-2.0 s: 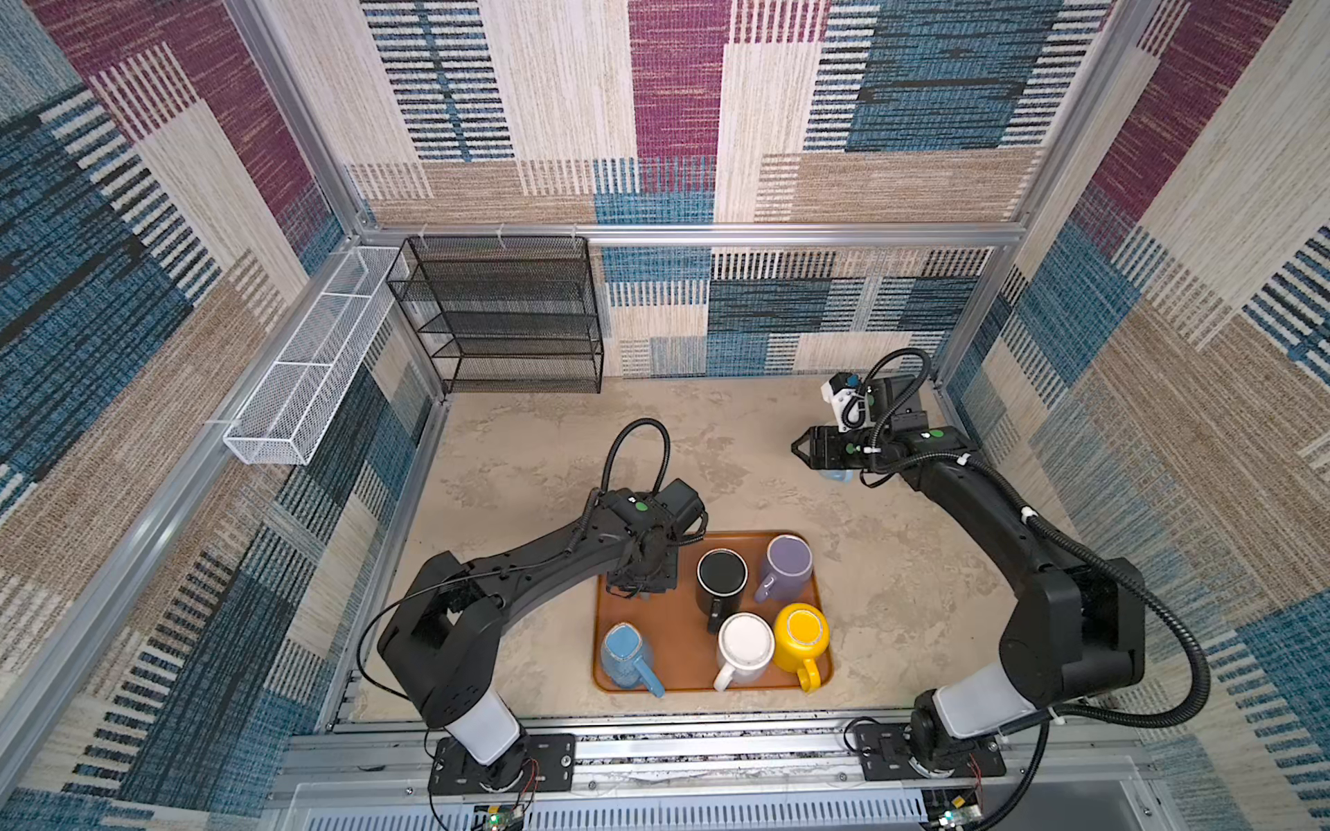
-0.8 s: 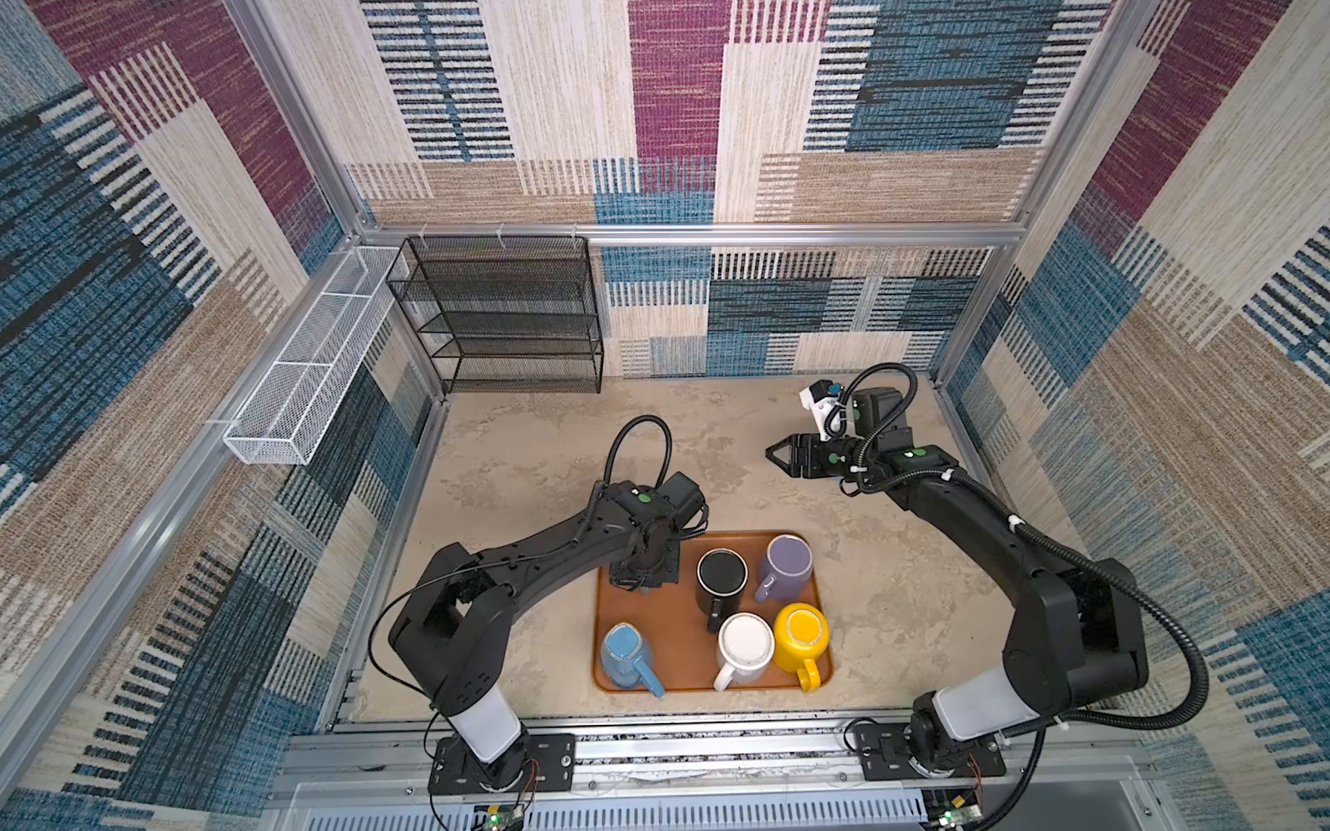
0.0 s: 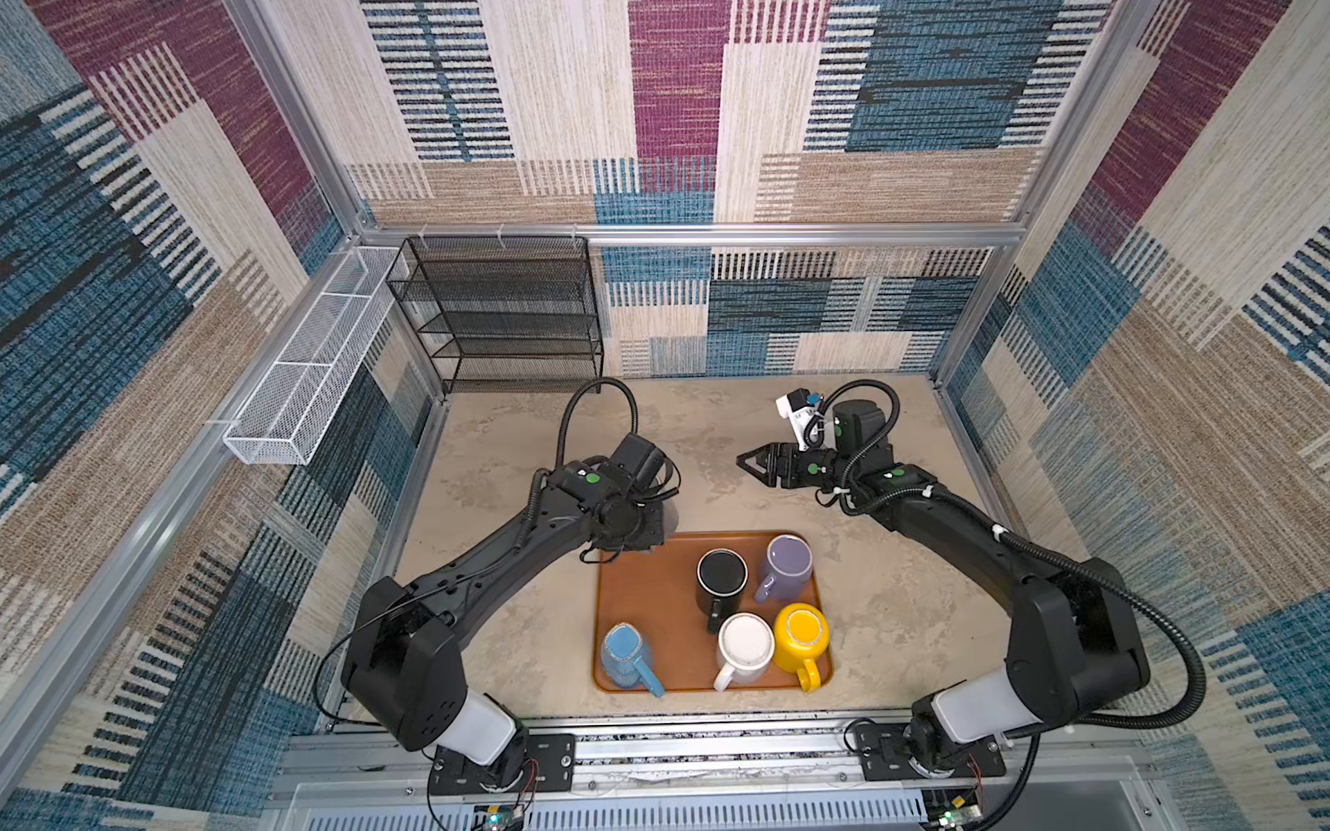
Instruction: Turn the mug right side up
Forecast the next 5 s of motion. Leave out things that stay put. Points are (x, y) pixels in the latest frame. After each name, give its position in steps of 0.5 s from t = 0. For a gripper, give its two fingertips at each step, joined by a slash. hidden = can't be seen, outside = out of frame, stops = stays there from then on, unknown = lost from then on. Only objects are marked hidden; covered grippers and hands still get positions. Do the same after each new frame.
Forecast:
gray mug: (652, 507) (663, 453) (669, 418) (683, 408) (698, 399) (709, 395) (709, 395) (700, 399) (709, 391) (733, 393) (762, 407)
robot's left gripper: (643, 536)/(648, 536) (654, 486)/(658, 485) (665, 455)/(668, 454) (676, 440)/(679, 440) (696, 440)/(698, 440) (709, 437)/(711, 439) (709, 440)/(711, 441) (697, 446)/(705, 450) (682, 444)/(691, 447) (671, 449)/(681, 451) (668, 452)/(679, 454)
robot's right gripper: (737, 460)/(756, 460) (730, 460)/(745, 460) (722, 455)/(730, 454) (715, 448)/(716, 445) (712, 436)/(711, 433) (713, 431)/(712, 430) (715, 431)/(714, 431) (716, 433)/(715, 432) (718, 423)/(720, 423) (738, 425)/(742, 426) (764, 428)/(770, 429)

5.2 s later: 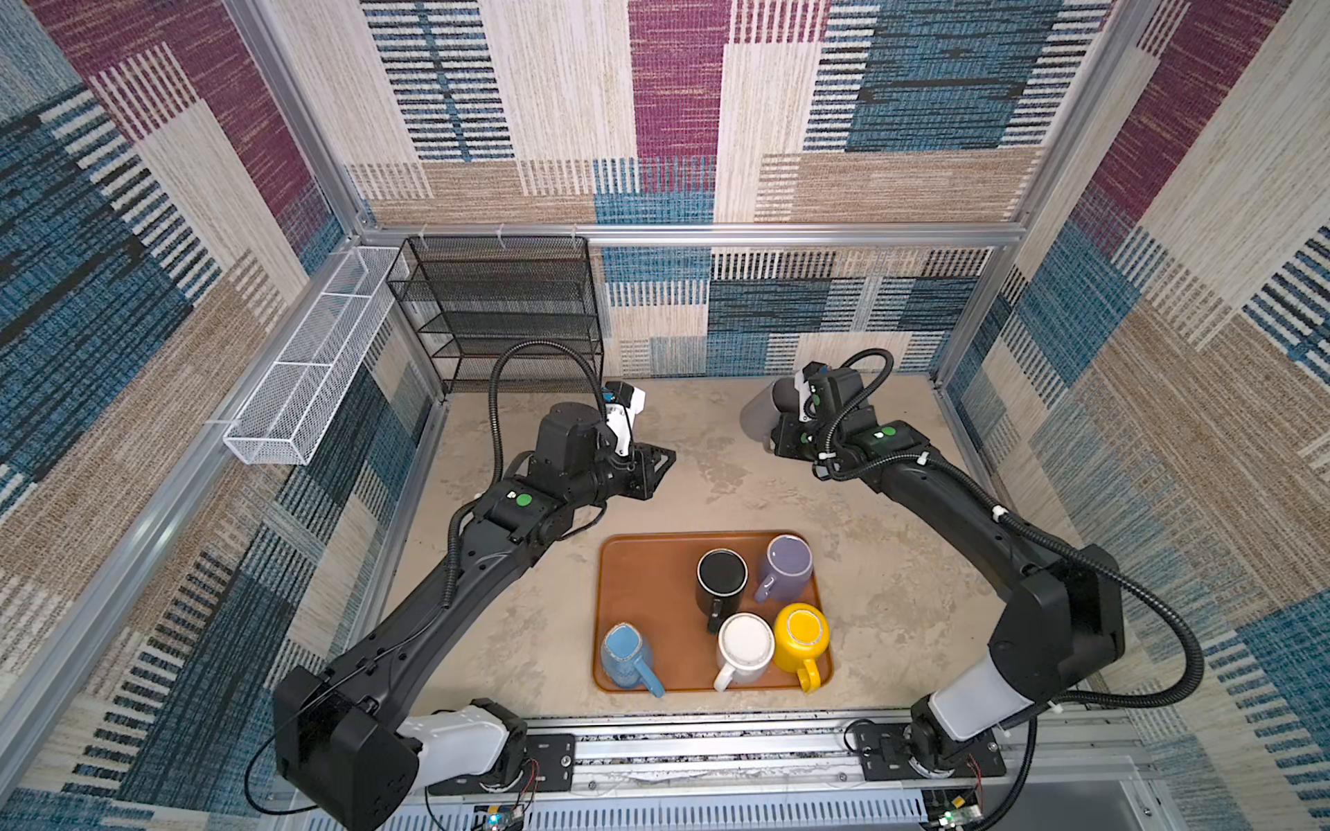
gray mug: (773, 413) (779, 430) (781, 445) (788, 449) stops
robot's left gripper: (664, 455)/(675, 456) (662, 459)/(673, 461) (651, 463)/(662, 465) (649, 464)/(660, 465) (648, 465)/(658, 467) (645, 464)/(655, 466) (638, 462)/(650, 464) (627, 462)/(644, 464) (619, 461)/(639, 464) (615, 465)/(636, 467) (601, 499)/(622, 501)
robot's right gripper: (772, 433)/(779, 434) (780, 446)/(787, 447) (783, 461)/(791, 462) (789, 466)/(796, 466) (797, 467)/(804, 467) (796, 468)/(803, 468) (794, 464)/(801, 464) (792, 464)/(802, 464) (787, 459)/(808, 460) (776, 433)/(820, 434) (764, 418)/(808, 418)

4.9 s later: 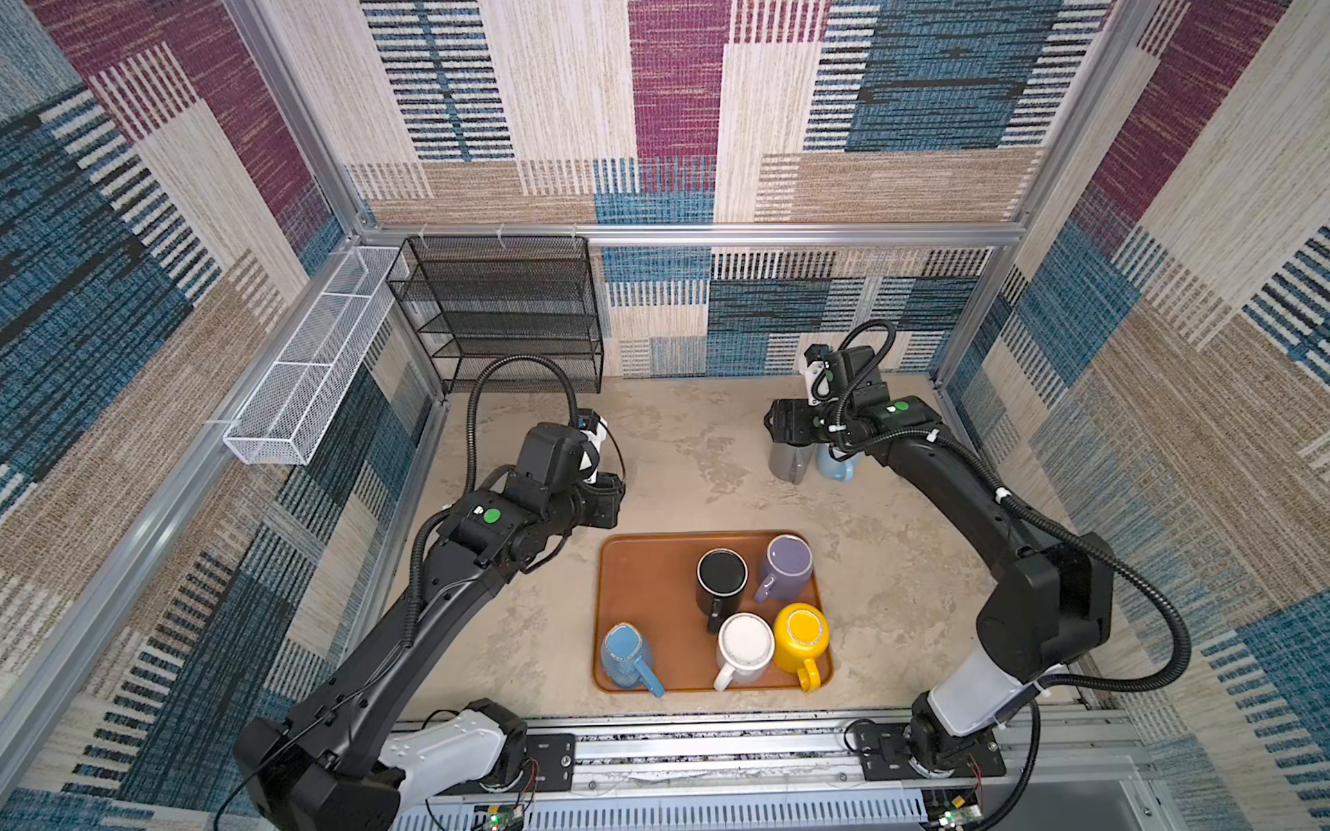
black mug: (721, 582) (721, 582) (721, 582) (721, 582) (721, 582) (721, 582) (721, 581) (714, 576) (693, 569) (677, 565) (675, 564)
robot's left gripper: (604, 487)/(625, 489) (637, 541)/(656, 543) (685, 578)/(703, 581) (710, 596)/(727, 599) (715, 600)/(731, 604) (714, 600)/(729, 604) (716, 597)/(727, 600) (710, 596)/(720, 598) (681, 591)/(690, 592) (665, 589)/(676, 591) (663, 588)/(674, 591)

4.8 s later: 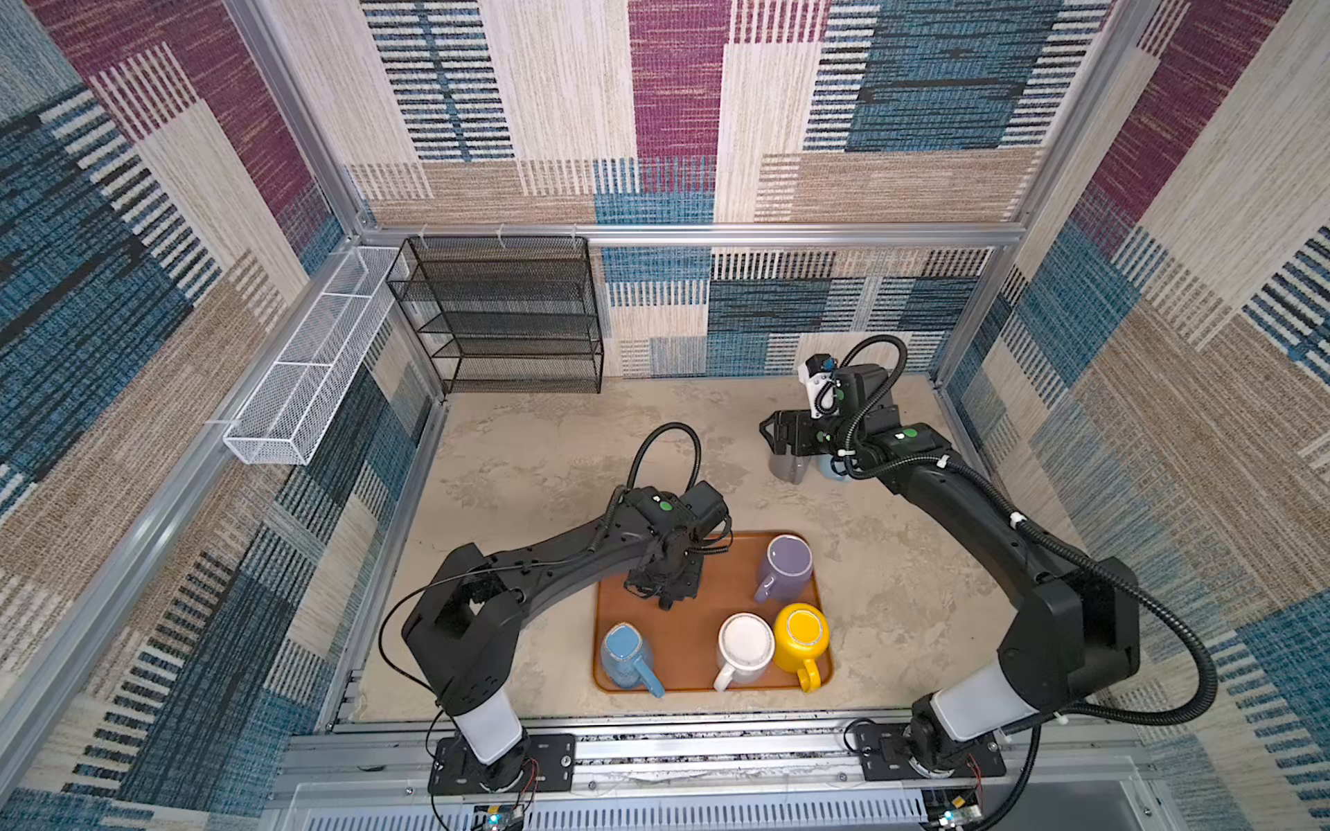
black mug: (675, 565) (674, 562) (673, 553) (678, 532) (679, 502) (676, 471) (681, 446) (687, 431) stops
robot's left gripper: (664, 589)/(675, 591) (663, 588)/(672, 590) (665, 584)/(668, 585) (662, 558)/(665, 558) (671, 528)/(674, 528) (669, 502)/(671, 501) (676, 474)/(677, 474) (681, 468)/(681, 467) stops
robot's right gripper: (762, 427)/(805, 424) (759, 427)/(801, 424) (758, 431)/(800, 429) (751, 443)/(789, 443) (743, 455)/(774, 456) (734, 466)/(757, 467) (720, 469)/(737, 469) (713, 463)/(721, 464) (703, 460)/(706, 461) stops

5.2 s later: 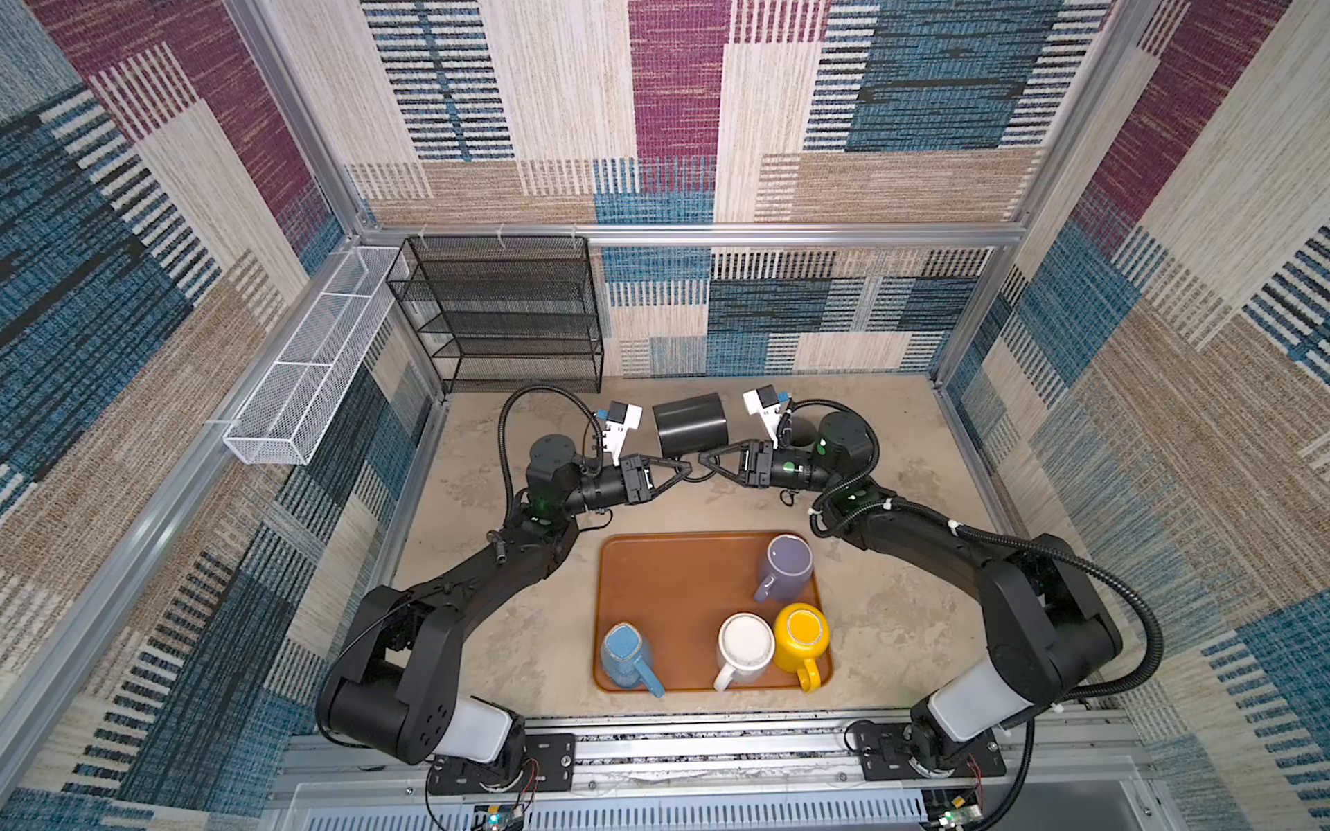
black mug: (690, 426) (690, 426) (689, 424) (688, 423) (693, 419) (712, 414) (731, 413) (740, 421) (744, 430) (744, 440) (744, 451)
robot's left gripper: (690, 470)/(691, 470) (692, 470)/(693, 470) (692, 470)/(696, 470) (689, 474)/(694, 473) (685, 474)/(691, 473) (676, 474)/(683, 474) (669, 479)/(677, 478) (664, 481)/(674, 481) stops
robot's right gripper: (699, 456)/(700, 457) (699, 457)/(700, 458) (699, 452)/(700, 453) (699, 449)/(702, 450) (707, 446)/(710, 447) (722, 439)/(726, 439) (744, 429)/(751, 430) (746, 439)/(754, 441) (742, 451)/(751, 452) (742, 465)/(751, 465) (744, 469)/(753, 468)

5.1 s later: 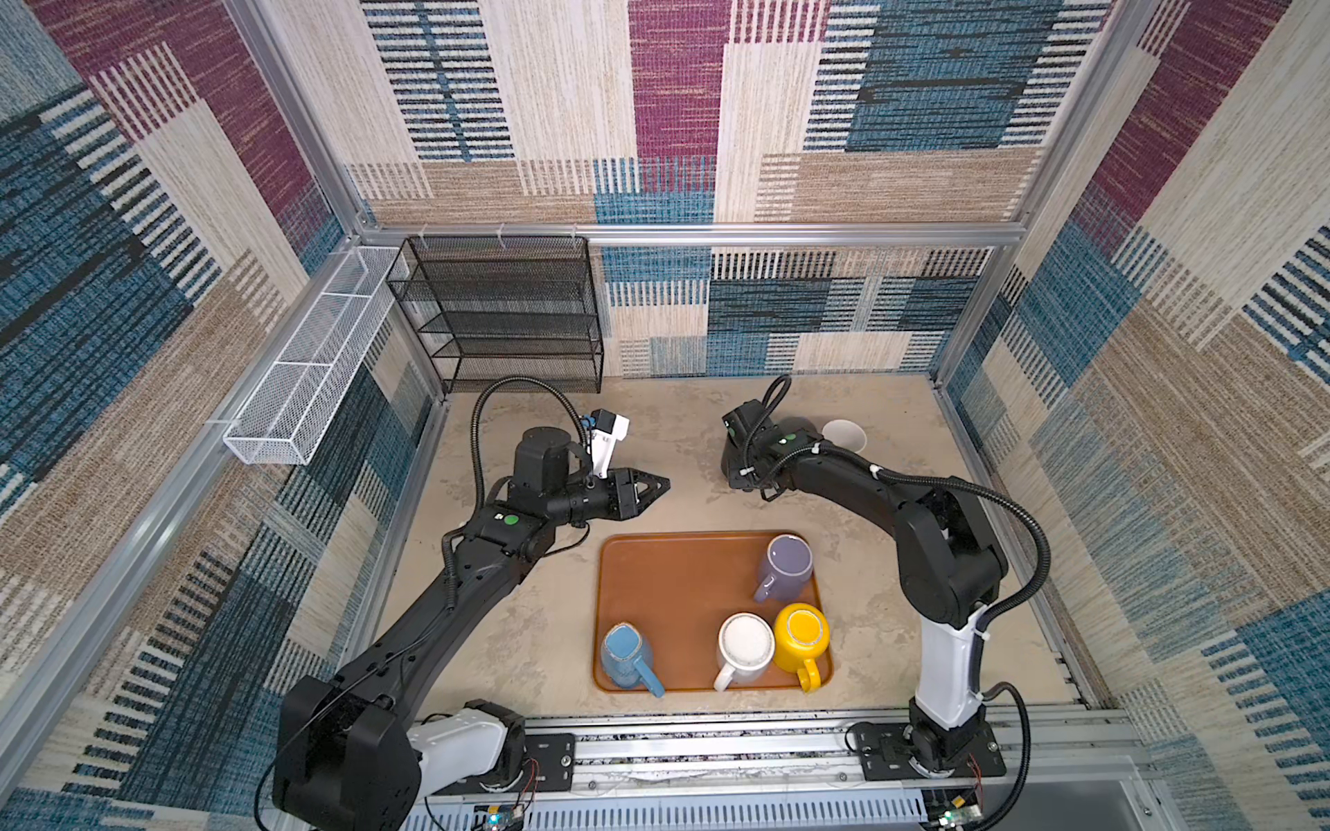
robot's left gripper: (659, 484)/(669, 484) (658, 486)/(668, 486) (655, 486)/(665, 487) (652, 489)/(663, 489) (652, 490)/(663, 491) (651, 490)/(663, 490) (652, 481)/(665, 481) (631, 484)/(647, 484) (592, 596)/(611, 590) (593, 669)/(613, 661) (620, 656)/(639, 648)
robot's right gripper: (745, 470)/(753, 470) (747, 472)/(756, 472) (746, 472)/(755, 471) (744, 472)/(753, 471) (741, 473)/(751, 473) (733, 473)/(757, 471) (738, 443)/(770, 440) (739, 415)/(778, 413) (732, 419)/(773, 417) stops

